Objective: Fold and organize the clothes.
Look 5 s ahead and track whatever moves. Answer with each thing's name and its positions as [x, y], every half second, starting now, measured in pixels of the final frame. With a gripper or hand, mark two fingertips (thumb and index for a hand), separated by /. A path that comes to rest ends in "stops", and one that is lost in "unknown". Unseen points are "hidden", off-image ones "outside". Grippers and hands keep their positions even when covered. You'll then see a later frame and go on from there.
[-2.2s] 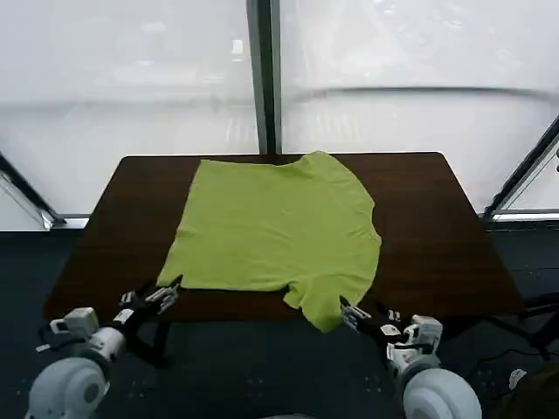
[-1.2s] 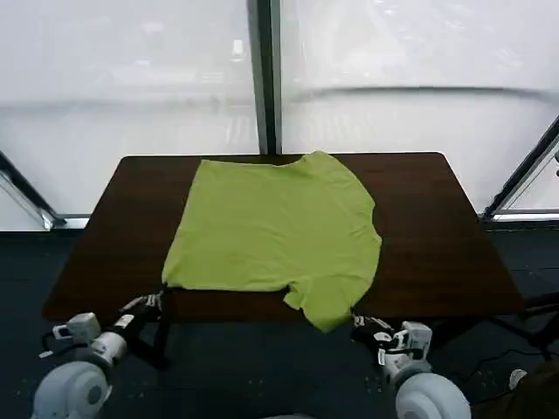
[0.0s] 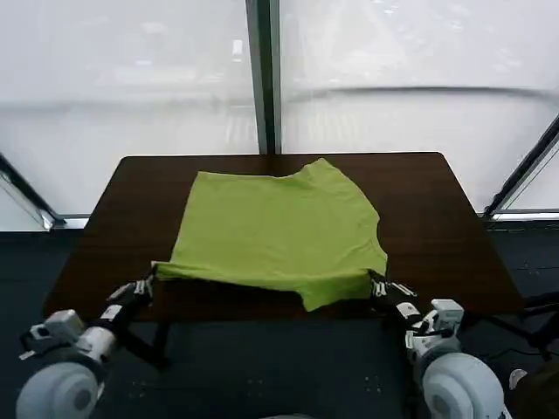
lime green T-shirt: [279, 232] [278, 223] [278, 218] [278, 215] [278, 215] [278, 215] [278, 216] [279, 217] [279, 225] [278, 240] [276, 249]
left gripper: [153, 266]/[156, 266] [168, 233]/[172, 233] [177, 223]/[182, 223] [179, 213]/[183, 213] [177, 222]/[187, 221] [174, 236]/[192, 234] [172, 250]/[196, 247] [178, 255]/[190, 253] [173, 261]/[178, 259] [163, 280]/[167, 278] [152, 293]/[167, 292]
right gripper: [369, 271]/[373, 271] [362, 229]/[365, 229] [355, 213]/[358, 213] [358, 213]/[362, 213] [358, 225]/[369, 224] [357, 239]/[377, 237] [356, 254]/[385, 250] [366, 258]/[379, 257] [376, 268]/[380, 267] [382, 286]/[387, 285] [376, 295]/[392, 291]
human hand: outside outside [557, 134]/[552, 139] [554, 128]/[545, 134] [555, 134]/[544, 140] [556, 141]/[545, 148] [557, 149]/[547, 156] [557, 151]/[547, 158] [557, 157]/[551, 163] outside outside

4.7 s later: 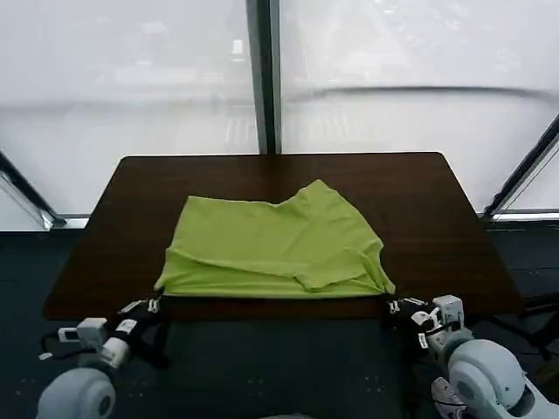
lime green T-shirt: [278, 247] [275, 251] [275, 251] [275, 251] [275, 251] [275, 251] [275, 251] [275, 251] [274, 248] [272, 250] [272, 257]
left gripper: [160, 290]/[164, 288] [147, 296]/[169, 295] [120, 268]/[152, 269] [141, 214]/[166, 211] [162, 206]/[181, 203] [182, 198]/[196, 196] [185, 199]/[194, 199] [185, 199]/[190, 198] [180, 196]/[184, 195] [167, 202]/[171, 201] [159, 219]/[163, 218]
right gripper: [384, 294]/[389, 293] [371, 295]/[394, 289] [373, 238]/[405, 232] [351, 203]/[380, 196] [339, 197]/[362, 194] [327, 192]/[344, 191] [329, 194]/[337, 193] [332, 192]/[336, 192] [336, 183]/[339, 184] [346, 189]/[349, 191] [358, 206]/[362, 207]
human hand: outside outside [557, 133]/[554, 138] [546, 112]/[531, 120] [538, 112]/[523, 124] [531, 113]/[515, 127] [531, 114]/[515, 130] [534, 112]/[518, 127] [546, 112]/[531, 123] [552, 119]/[540, 128] [556, 131]/[545, 139]

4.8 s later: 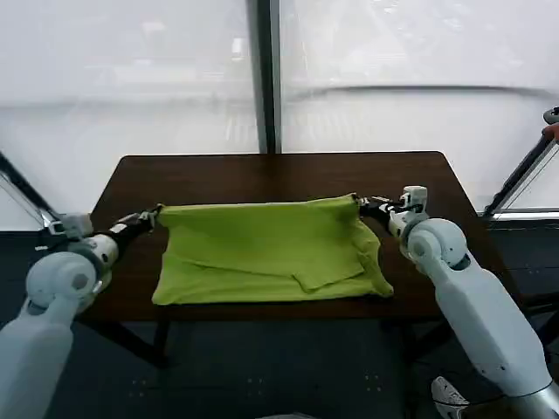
lime green T-shirt: [272, 251] [273, 264] [273, 269] [272, 269] [272, 270] [272, 270] [272, 270] [272, 269] [274, 268] stops
left gripper: [158, 207]/[162, 206] [161, 237]/[165, 235] [157, 260]/[162, 258] [152, 255]/[166, 253] [148, 250]/[170, 247] [154, 245]/[182, 241] [165, 241]/[186, 238] [173, 239]/[178, 238] [171, 238]/[181, 236] [170, 238]/[183, 235] [167, 239]/[185, 234]
right gripper: [353, 196]/[356, 197] [366, 222]/[369, 223] [363, 251]/[367, 251] [359, 243]/[373, 240] [354, 235]/[379, 229] [351, 231]/[379, 225] [355, 235]/[376, 232] [363, 236]/[368, 236] [364, 231]/[368, 231] [365, 227]/[368, 225] [365, 224]/[369, 222]
human hand: [555, 125]/[543, 132] [557, 141]/[548, 149] [557, 150]/[547, 158] [556, 146]/[545, 153] [555, 141]/[543, 149] [553, 139]/[541, 146] stops

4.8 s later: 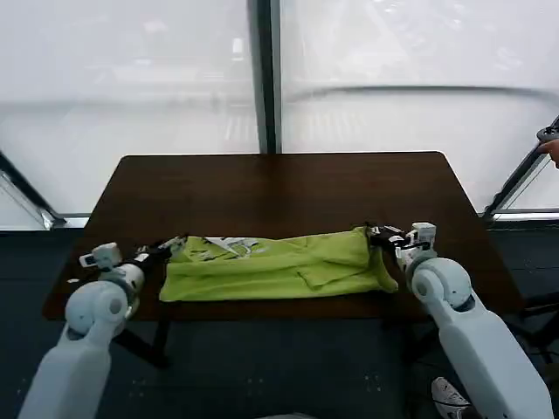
lime green T-shirt: [277, 266] [276, 266] [276, 264] [275, 262] [275, 262] [275, 262] [275, 262] [275, 262] [275, 262] [242, 260] [196, 258]
left gripper: [166, 240]/[188, 234] [168, 238]/[181, 234] [169, 236]/[174, 234] [162, 234]/[172, 231] [161, 239]/[176, 234] [168, 254]/[177, 247] [173, 263]/[182, 258] [183, 265]/[193, 260] [194, 262]/[198, 259] [155, 258]/[159, 256] [103, 253]/[108, 250]
right gripper: [365, 224]/[369, 223] [366, 223]/[370, 222] [367, 222]/[370, 221] [363, 216]/[374, 215] [362, 203]/[389, 198] [377, 205]/[411, 195] [386, 211]/[422, 200] [385, 211]/[421, 201] [383, 208]/[419, 197] [382, 201]/[418, 193] [379, 195]/[414, 189]
human hand: [550, 141]/[538, 148] [550, 140]/[538, 147] [550, 139]/[538, 146] [550, 138]/[537, 145] [551, 137]/[538, 144] [551, 140]/[540, 149] [551, 145]/[542, 157] [555, 148]/[548, 161] [556, 151]/[548, 164] [548, 139]/[536, 152] [541, 128]/[525, 141]

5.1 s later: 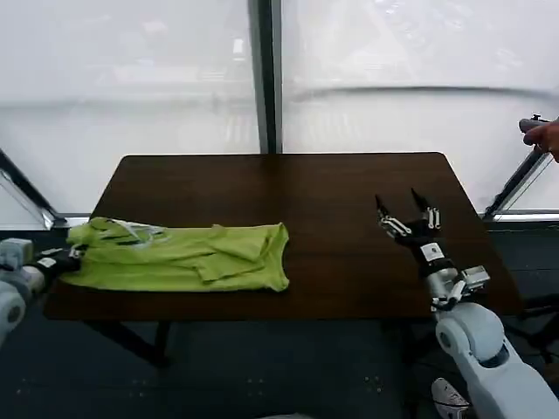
lime green T-shirt: [176, 257] [176, 256] [204, 254] [214, 254] [216, 255] [217, 256] stops
left gripper: [83, 250]/[87, 247] [111, 233]/[115, 230] [189, 232]/[192, 229] [222, 236]/[225, 232] [245, 248]/[249, 244] [224, 237]/[240, 235] [191, 219]/[223, 221] [181, 223]/[213, 225] [176, 224]/[210, 226] [175, 225]/[209, 226] [169, 225]/[201, 225]
right gripper: [376, 194]/[411, 188] [378, 201]/[414, 194] [396, 214]/[432, 210] [396, 216]/[432, 214] [388, 218]/[424, 214] [345, 237]/[378, 224] [293, 261]/[322, 237] [265, 285]/[289, 252] [248, 293]/[256, 268] [255, 285]/[259, 281] [260, 282]/[285, 258]

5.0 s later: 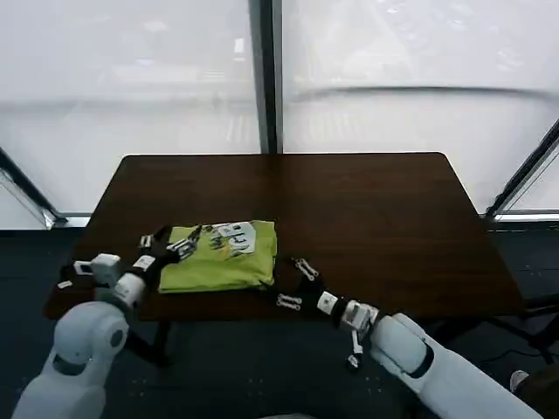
lime green T-shirt: [220, 257] [220, 257] [220, 257] [220, 257] [218, 257] [207, 257] [129, 250] [120, 240] [191, 244] [208, 248] [208, 248]
left gripper: [169, 225]/[201, 225] [158, 236]/[188, 233] [154, 247]/[183, 240] [158, 254]/[184, 245] [163, 255]/[179, 247] [157, 248]/[164, 244] [82, 227]/[87, 223] [111, 213]/[117, 210] [232, 226]/[237, 223] [214, 212]/[247, 210] [181, 223]/[214, 219]
right gripper: [260, 282]/[285, 258] [307, 258]/[338, 241] [339, 241]/[373, 228] [341, 237]/[376, 225] [341, 235]/[376, 221] [341, 231]/[376, 219] [339, 223]/[373, 213] [346, 222]/[380, 214] [348, 236]/[383, 227] [311, 244]/[341, 237] [256, 240]/[286, 236]

